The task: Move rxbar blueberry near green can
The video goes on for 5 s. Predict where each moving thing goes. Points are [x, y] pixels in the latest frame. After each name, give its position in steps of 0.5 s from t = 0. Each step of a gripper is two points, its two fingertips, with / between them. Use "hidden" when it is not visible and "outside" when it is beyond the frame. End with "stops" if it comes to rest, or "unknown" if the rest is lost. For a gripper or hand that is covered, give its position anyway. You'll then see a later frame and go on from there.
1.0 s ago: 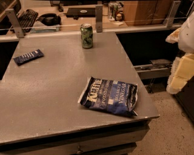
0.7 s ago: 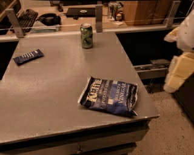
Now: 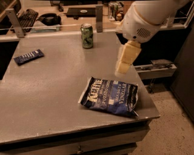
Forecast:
robot gripper with yellow fingers: [119, 75]/[116, 31] [91, 67]/[89, 26] [81, 62]/[80, 24] [66, 56]/[68, 21] [53, 56]/[57, 24] [40, 59]/[47, 30] [34, 61]/[41, 35] [31, 63]/[39, 39] [28, 61]/[34, 48] [29, 60]/[31, 56] [33, 56]/[34, 53]

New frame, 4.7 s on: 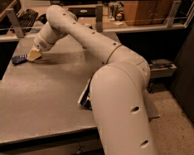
dark blue rxbar blueberry bar: [26, 58] [32, 55] [41, 55] [52, 55] [63, 56] [74, 56] [85, 55] [90, 53] [92, 52] stops
robot gripper with yellow fingers: [29, 60]/[31, 56] [35, 54]/[36, 51] [45, 52]/[45, 50] [55, 53]/[56, 50] [67, 54]/[67, 52] [79, 56]/[79, 53] [92, 55]/[91, 52] [96, 52]/[96, 49] [99, 50]/[98, 47] [100, 49]/[100, 44] [102, 56]/[110, 38]

